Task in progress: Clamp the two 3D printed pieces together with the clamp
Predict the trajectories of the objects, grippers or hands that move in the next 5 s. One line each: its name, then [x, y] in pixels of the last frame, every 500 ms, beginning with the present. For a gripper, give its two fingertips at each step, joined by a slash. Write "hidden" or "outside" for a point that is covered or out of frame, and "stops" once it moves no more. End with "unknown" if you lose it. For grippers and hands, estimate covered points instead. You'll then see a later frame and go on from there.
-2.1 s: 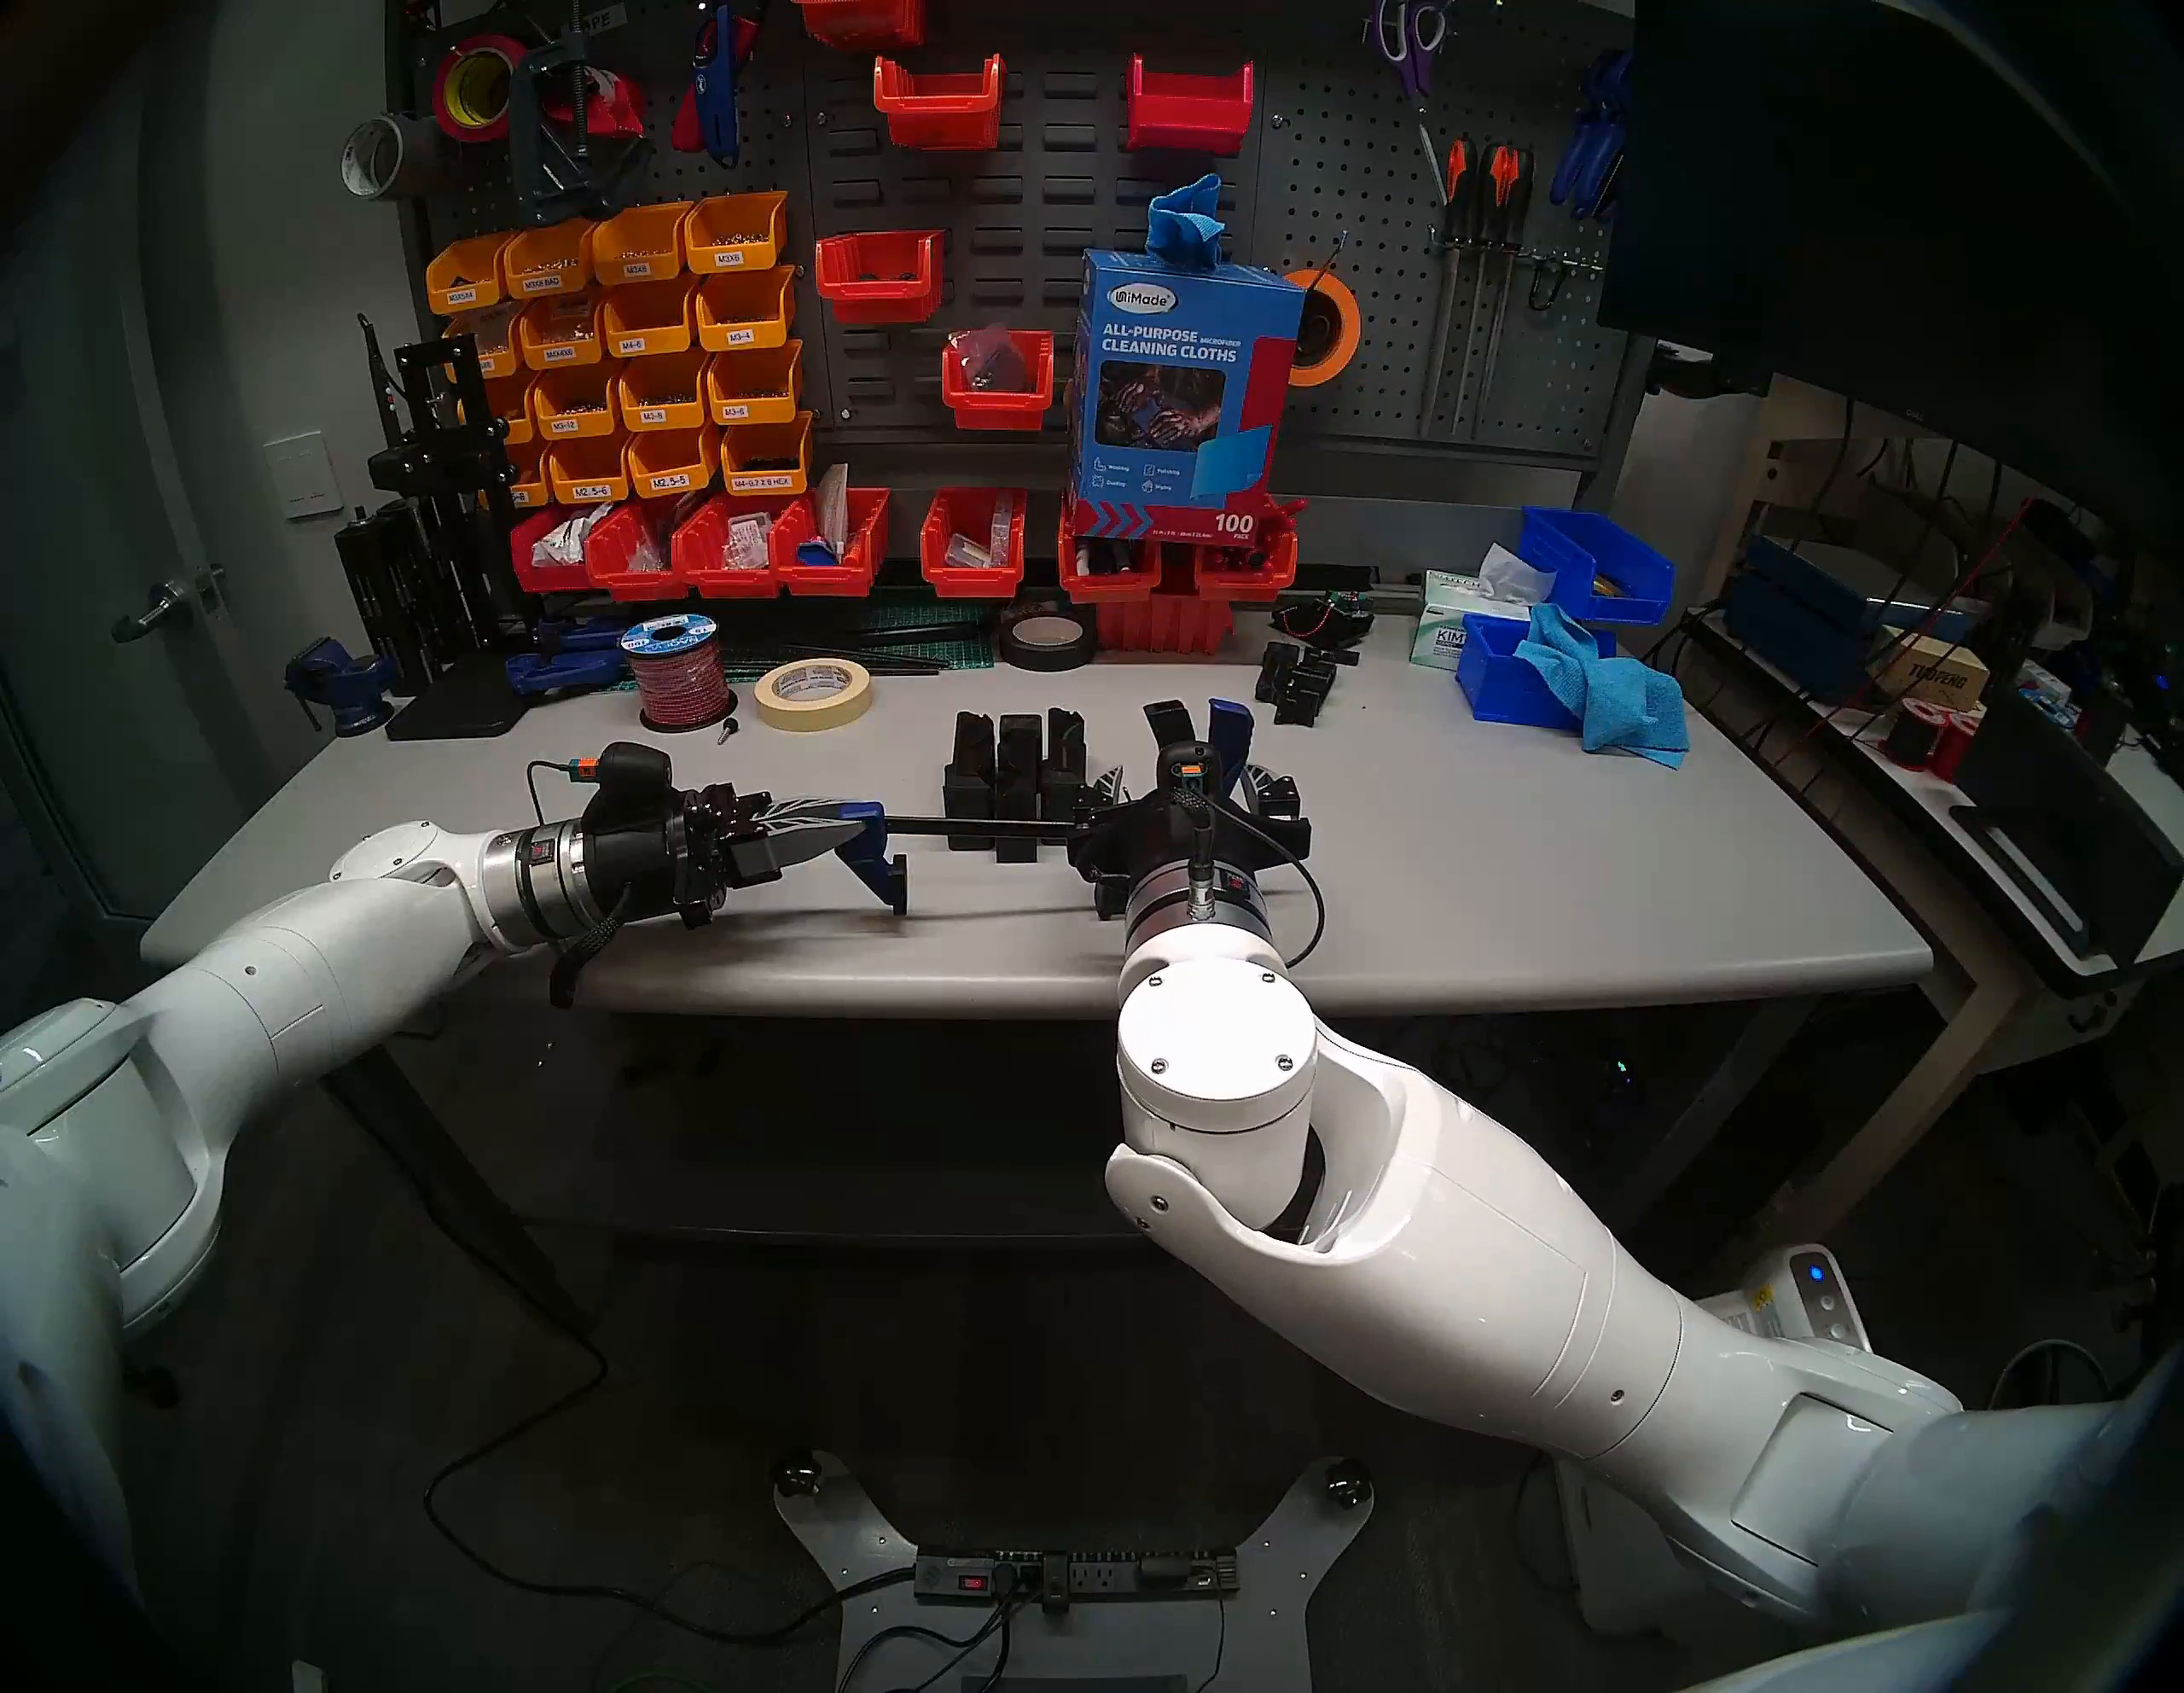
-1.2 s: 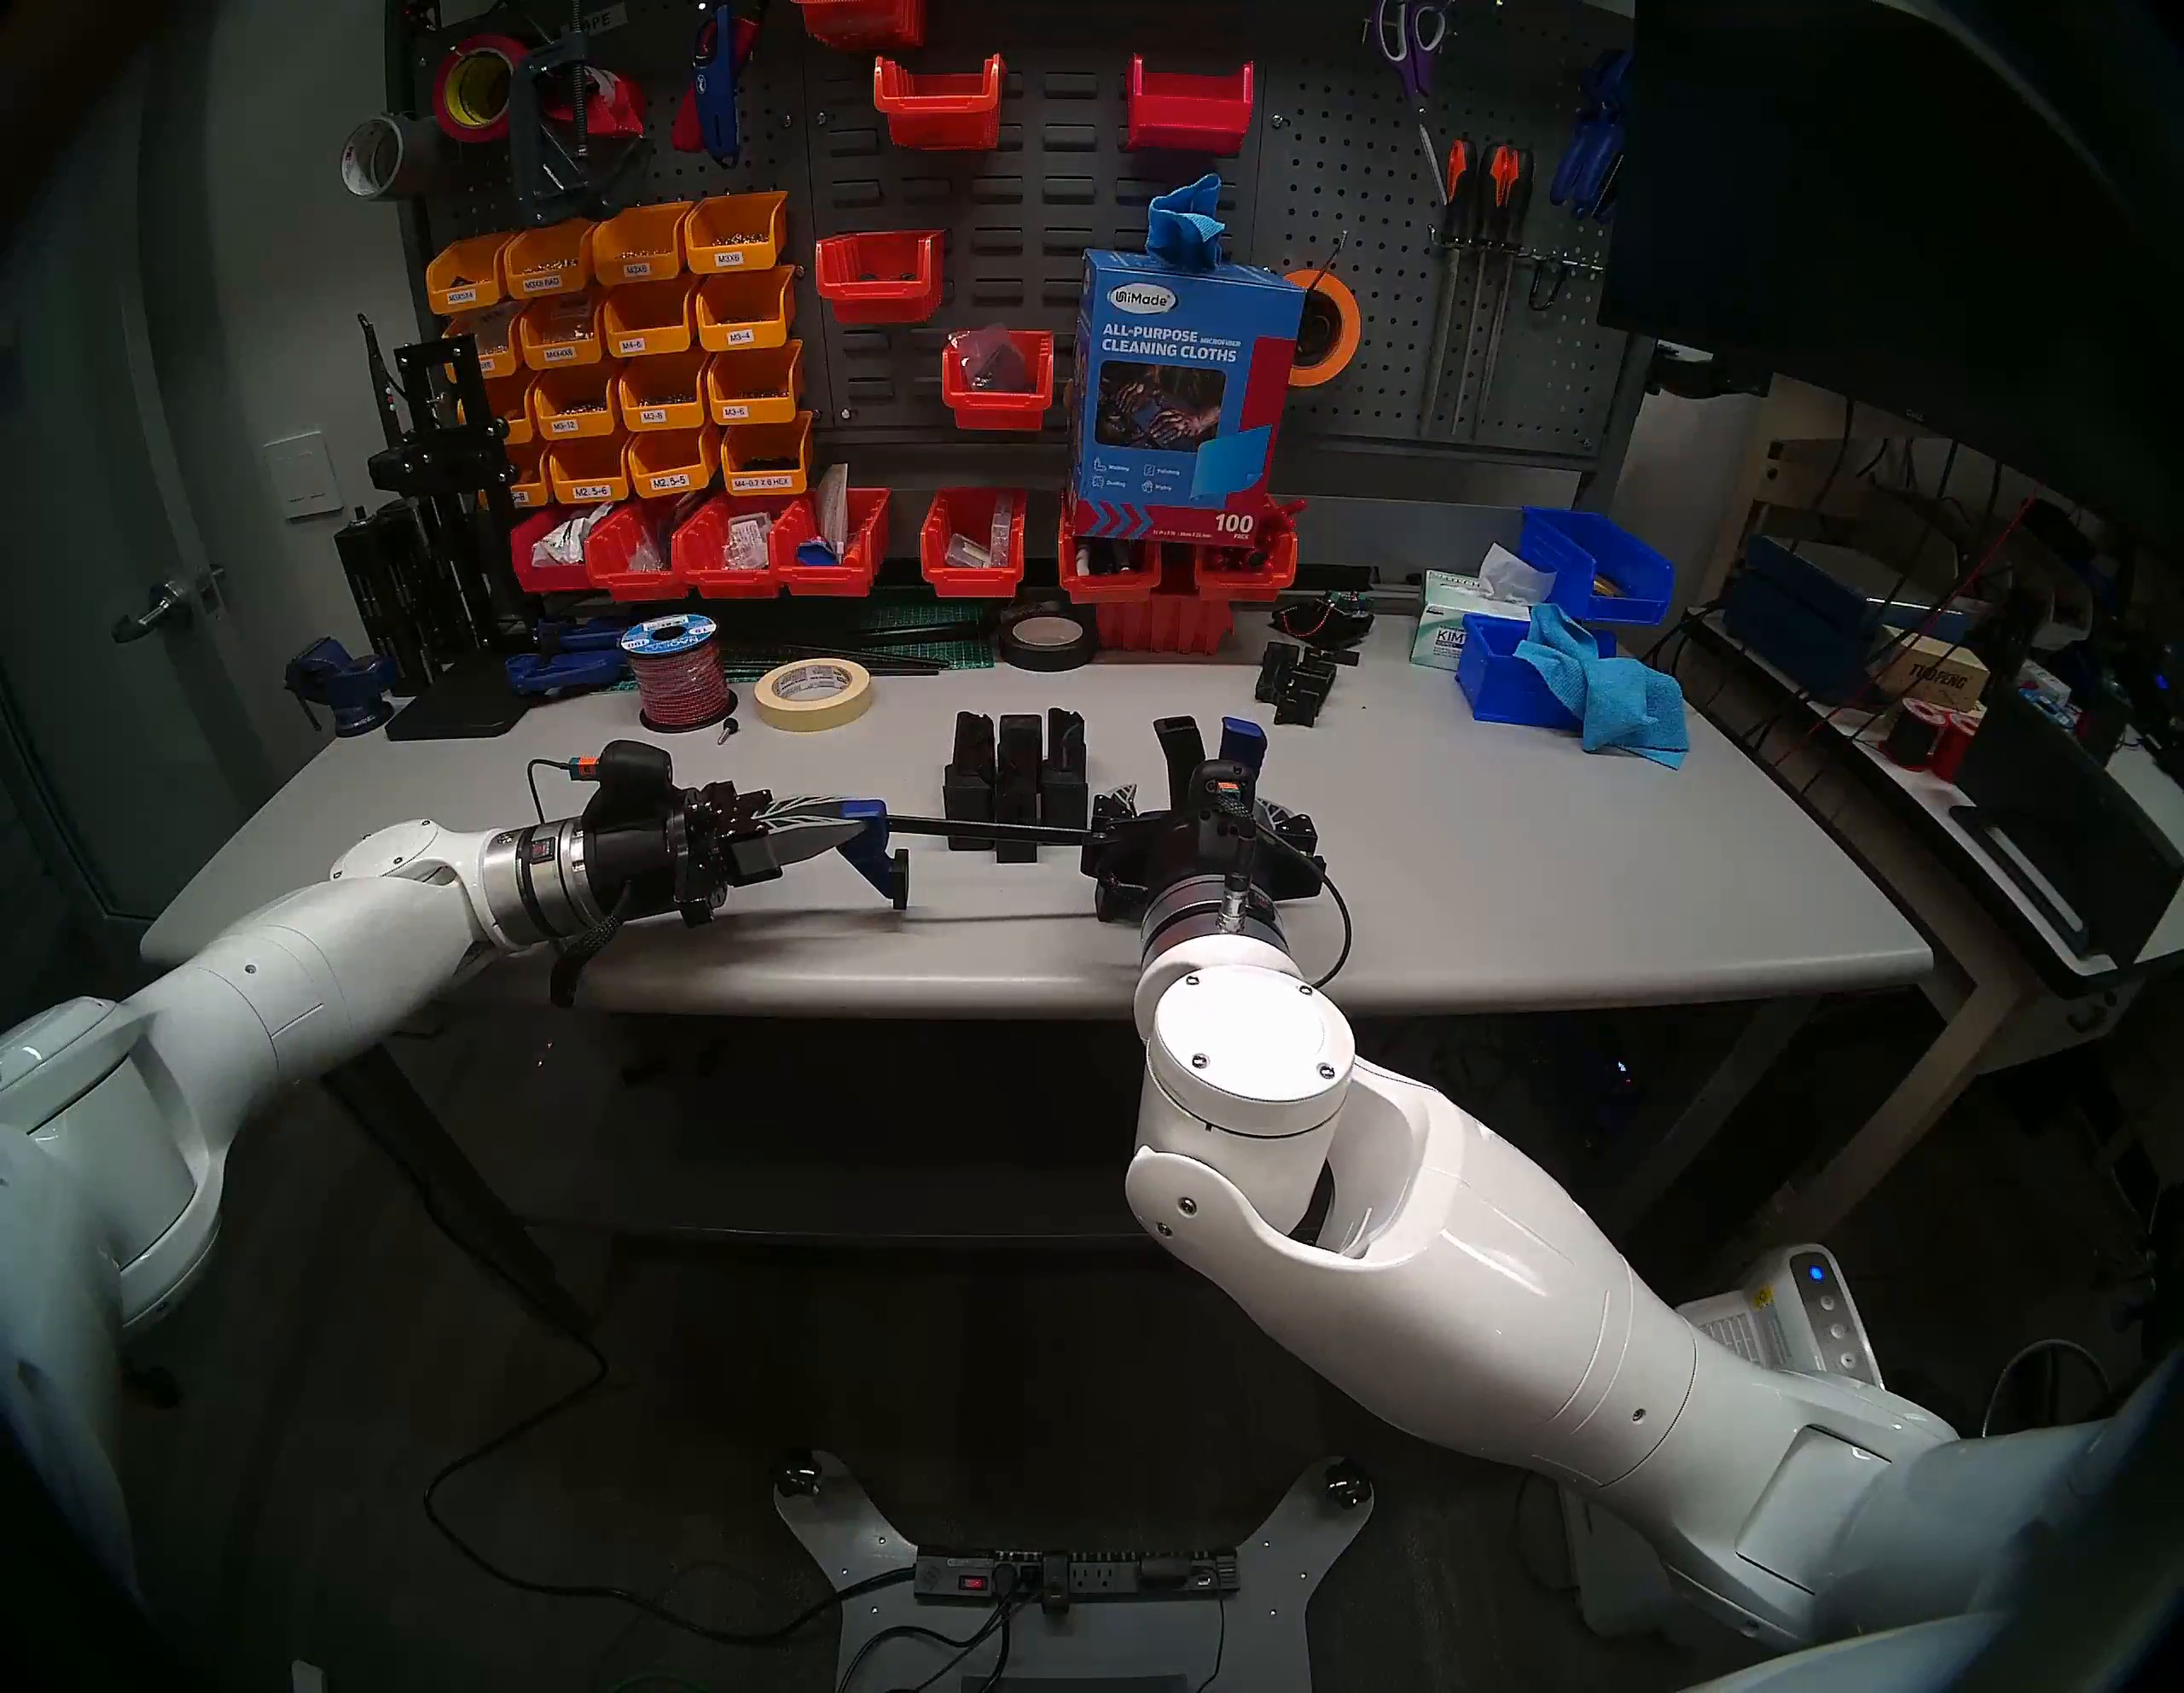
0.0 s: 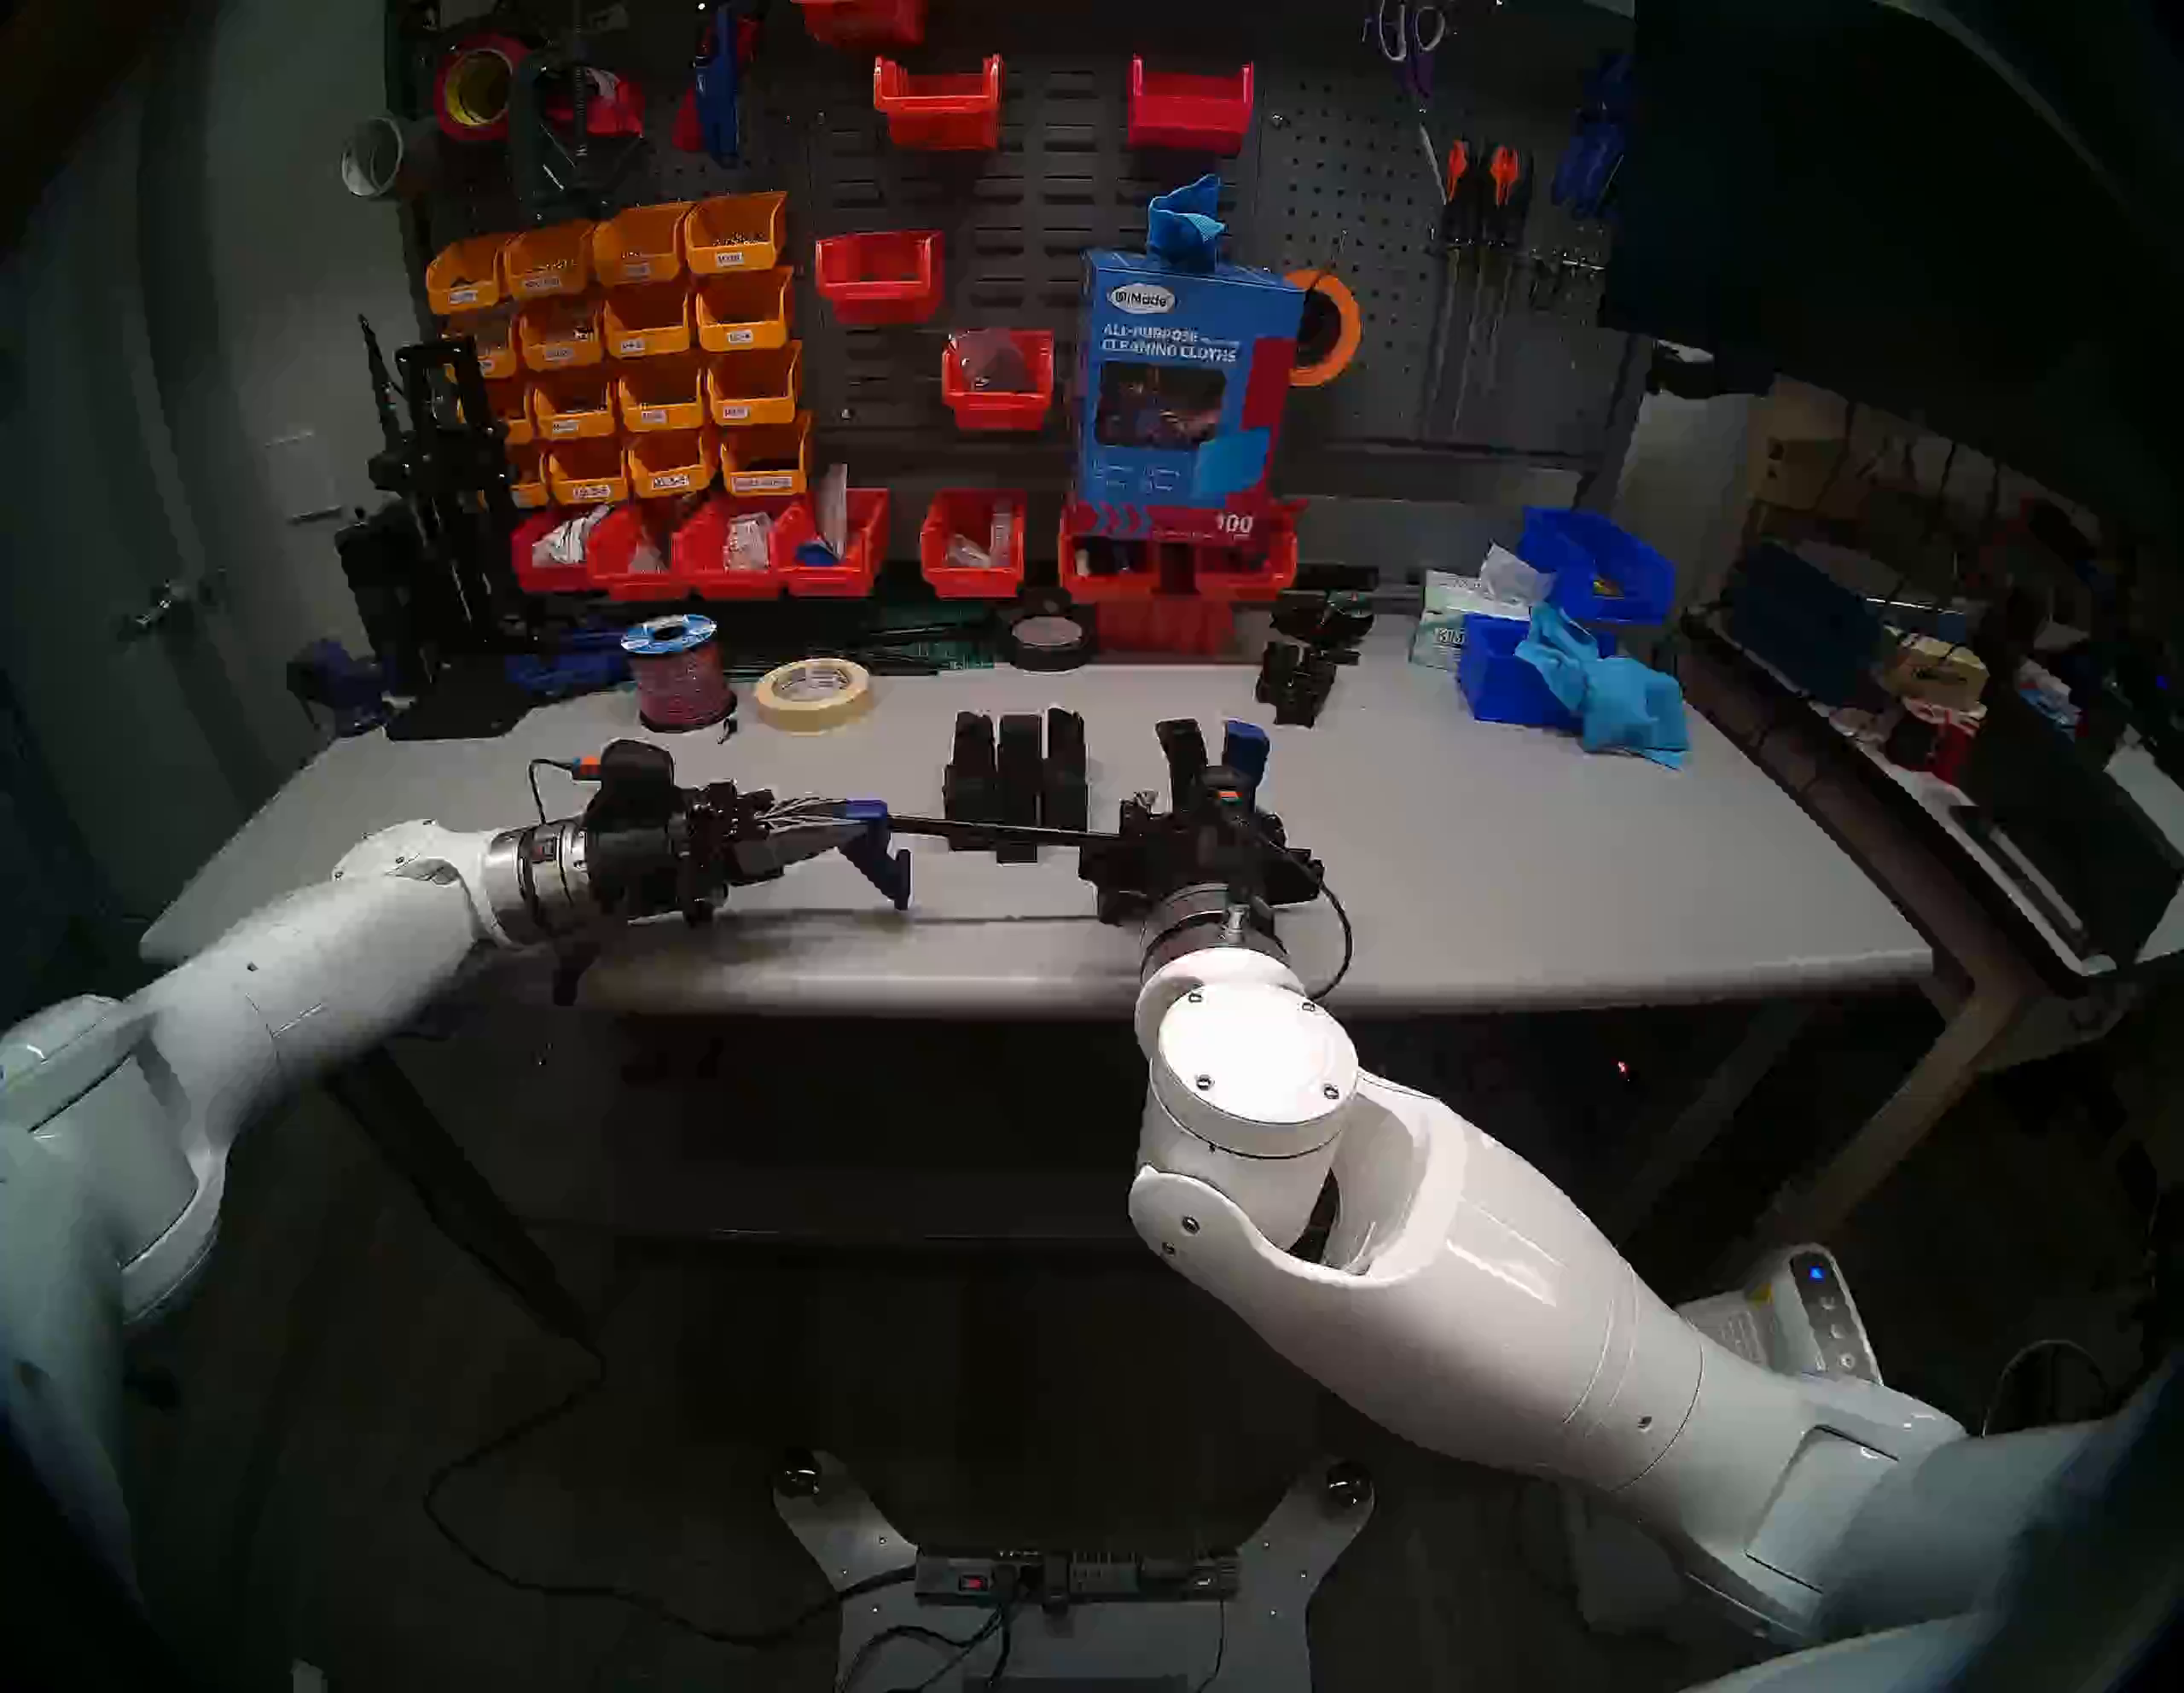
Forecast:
robot's right gripper: [1226, 826]/[1156, 819] [1217, 839]/[1147, 830] [1218, 847]/[1150, 838] [1220, 850]/[1152, 843] [1197, 835]/[1134, 832] [1165, 826]/[1105, 825] [1168, 820]/[1108, 819] [1190, 816]/[1130, 817] [1203, 815]/[1144, 816] stops

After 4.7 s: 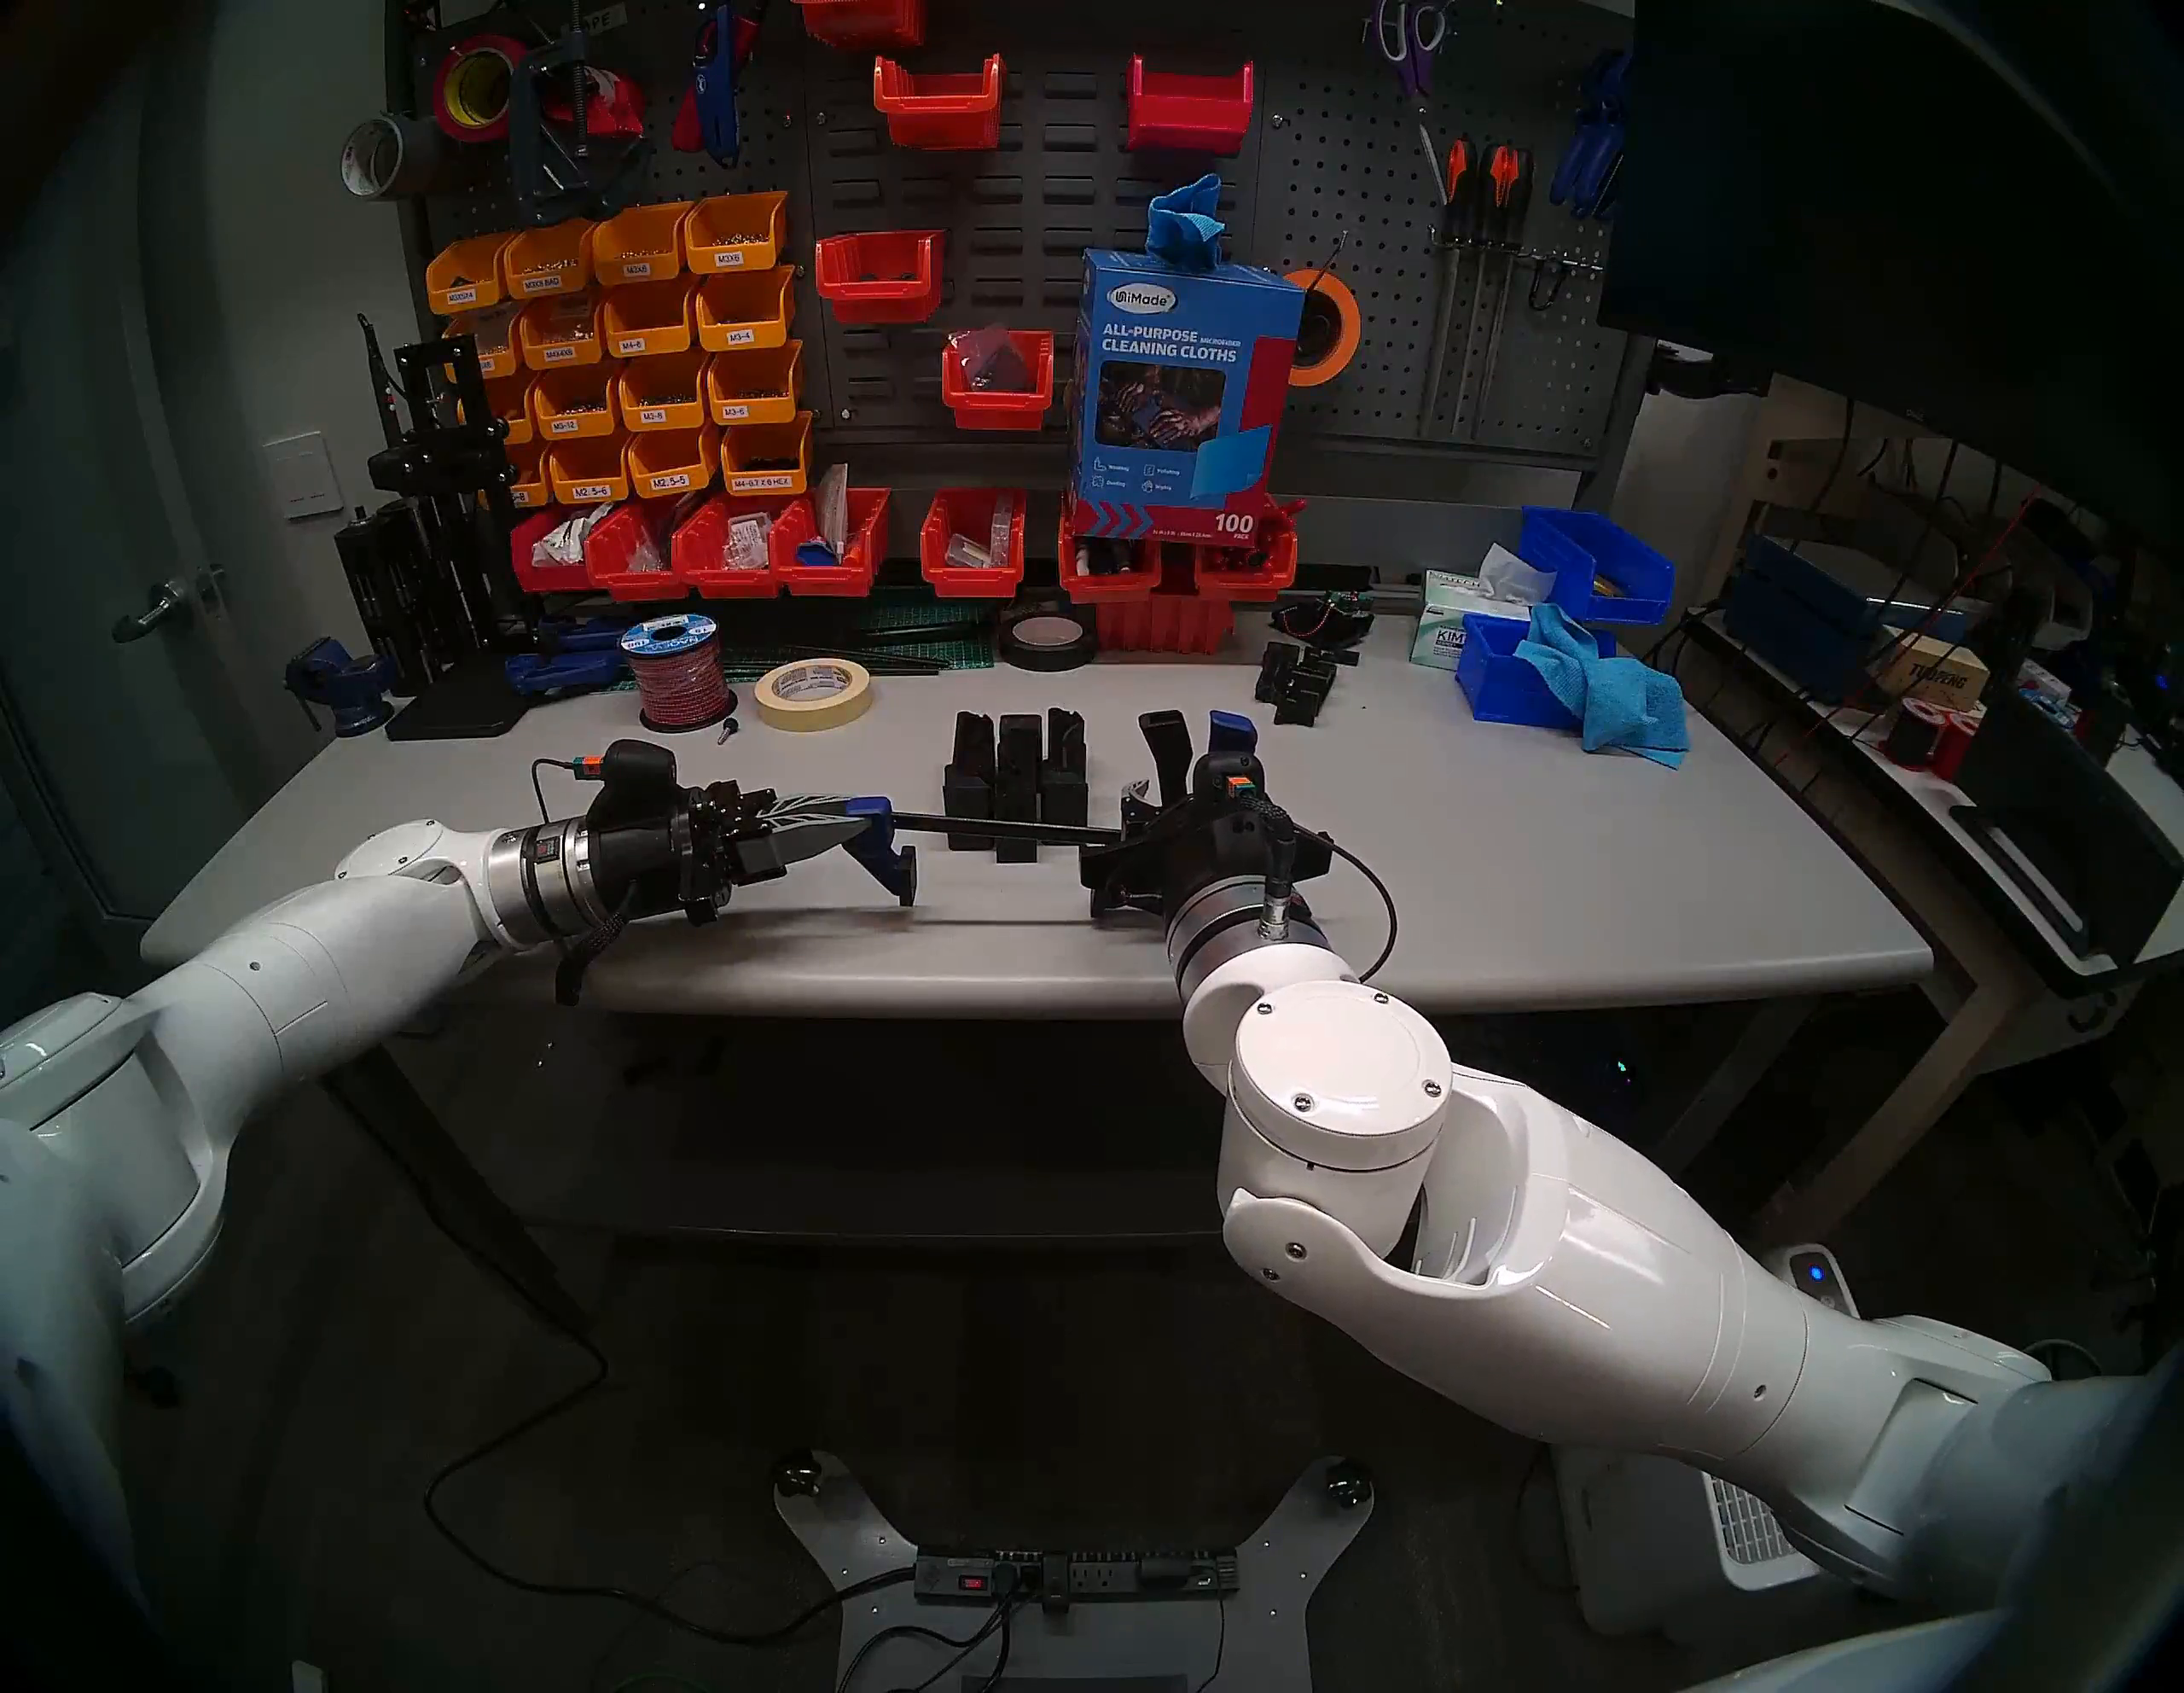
blue and black bar clamp: [1065, 823] [1061, 819] [1063, 813] [1066, 800] [1062, 782] [1056, 770] [1055, 764] [1058, 761] [1049, 753] stops
robot's left gripper: [800, 817]/[800, 822] [796, 817]/[796, 822] [798, 817]/[798, 821] [809, 799]/[809, 803] [807, 782]/[808, 786] [797, 768]/[798, 772] [781, 759]/[781, 762] [783, 757]/[784, 759] [778, 753]/[779, 755] [780, 750]/[780, 753] [797, 750]/[797, 753]
robot's right gripper: [1216, 808]/[1156, 810] [1209, 805]/[1151, 807] [1211, 802]/[1153, 806] [1218, 786]/[1161, 789] [1214, 767]/[1157, 770] [1210, 753]/[1155, 757] [1233, 748]/[1179, 752] [1227, 746]/[1174, 749] [1215, 733]/[1163, 736] [1215, 721]/[1164, 725] [1233, 714]/[1182, 717]

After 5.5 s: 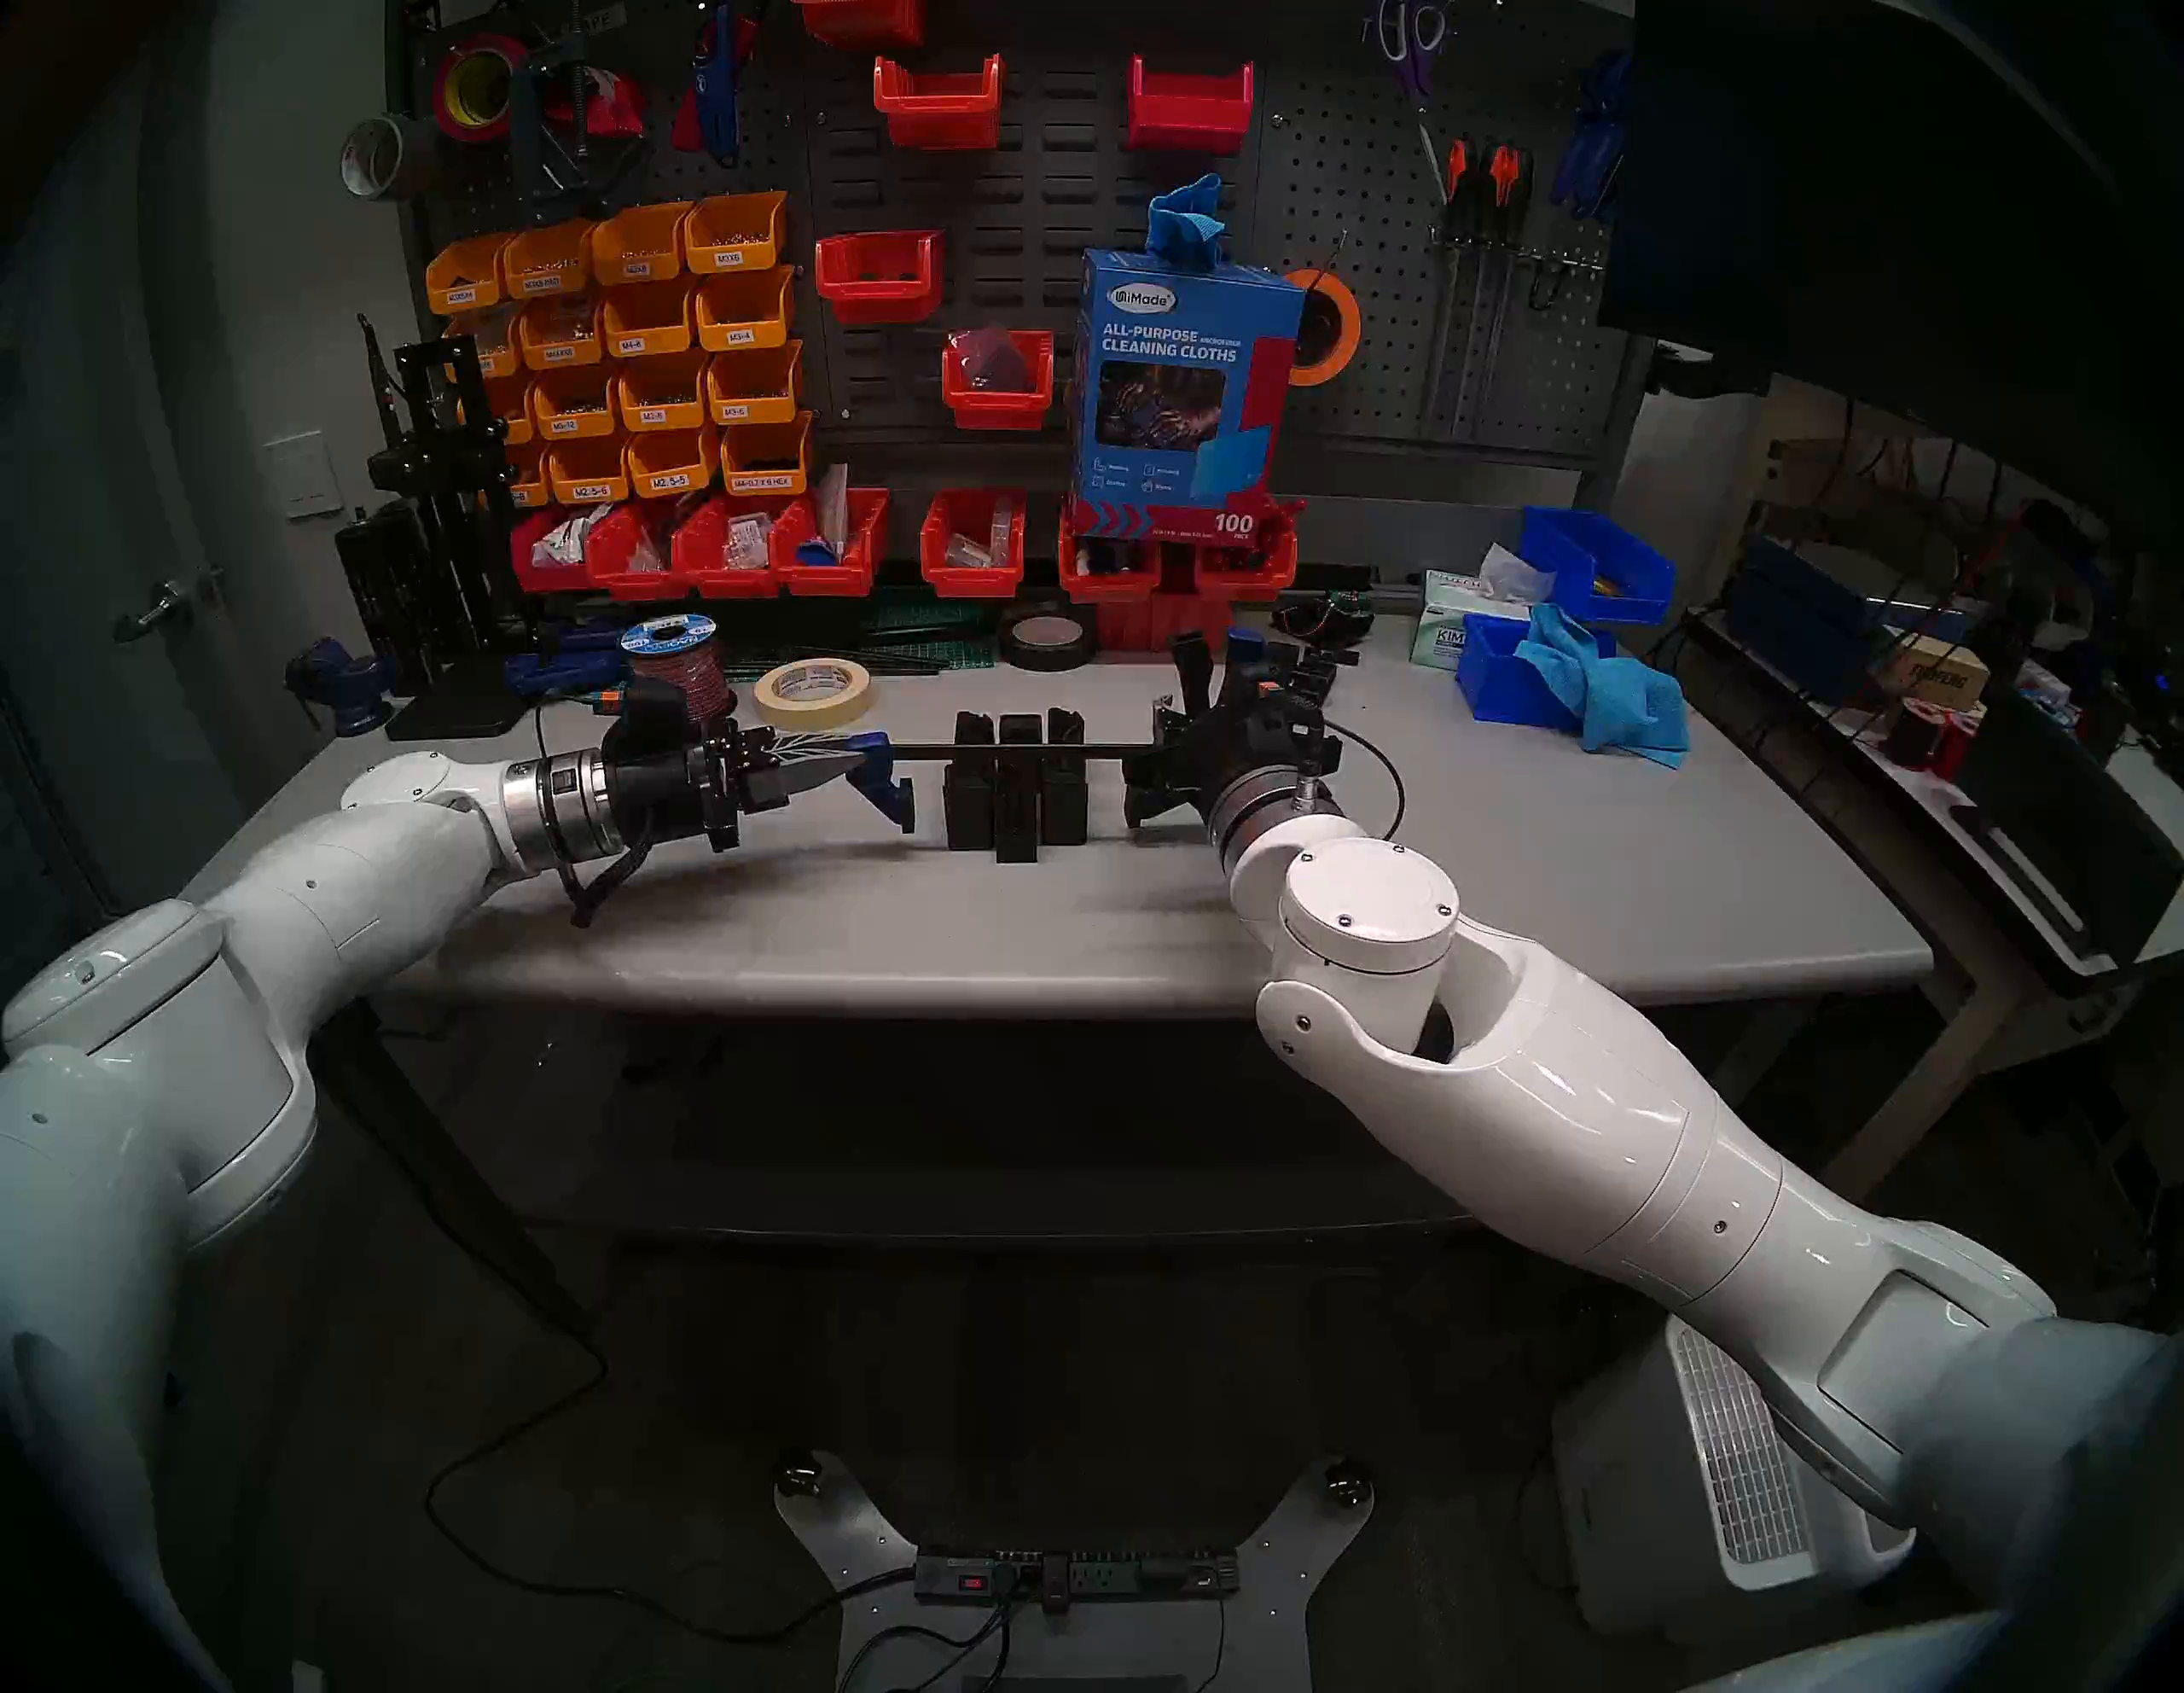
robot's left gripper: [799, 753]/[800, 756] [798, 755]/[799, 757] [816, 755]/[816, 757] [820, 749]/[821, 751] [823, 735]/[824, 737] [818, 729]/[818, 731] [813, 737]/[814, 738] [822, 780]/[823, 781] [824, 781]/[825, 783] [816, 784]/[818, 788] [800, 764]/[820, 815]

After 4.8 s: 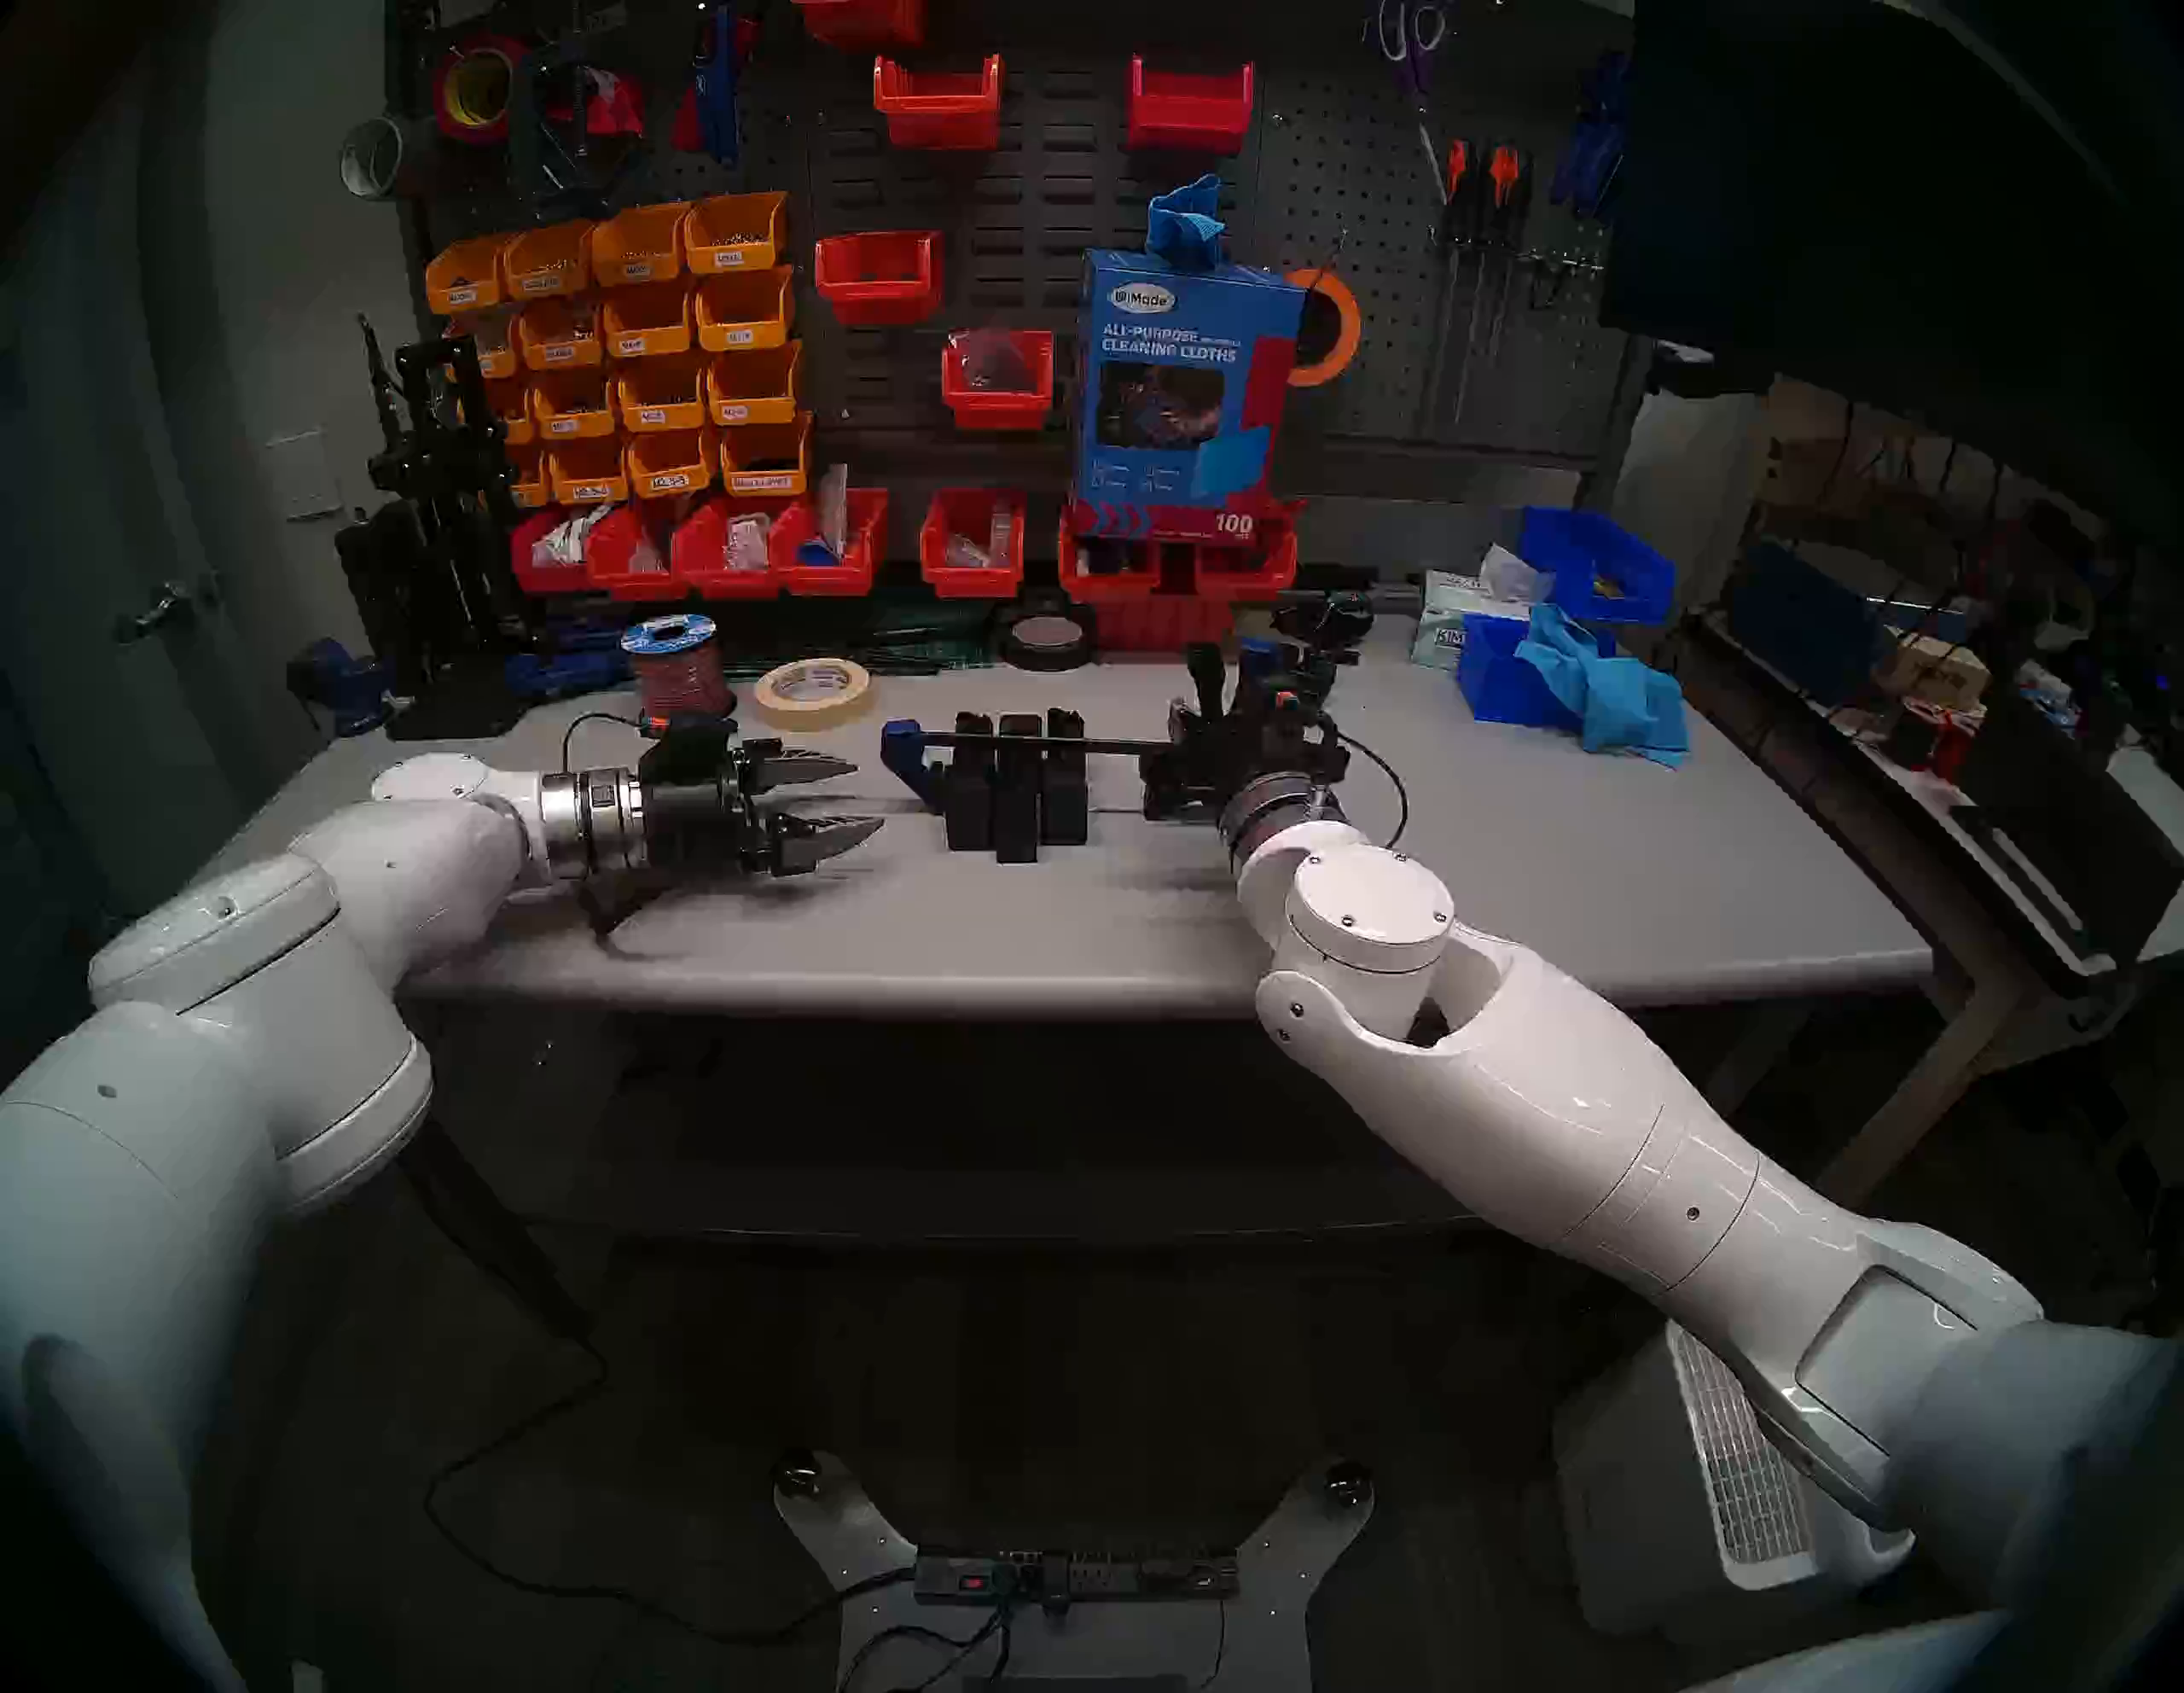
robot's left gripper: [804, 768]/[826, 820] [792, 746]/[811, 796] [801, 734]/[818, 785] [822, 735]/[836, 787] [827, 745]/[839, 797] [827, 746]/[839, 801] [841, 753]/[851, 812] [847, 776]/[852, 812] stops

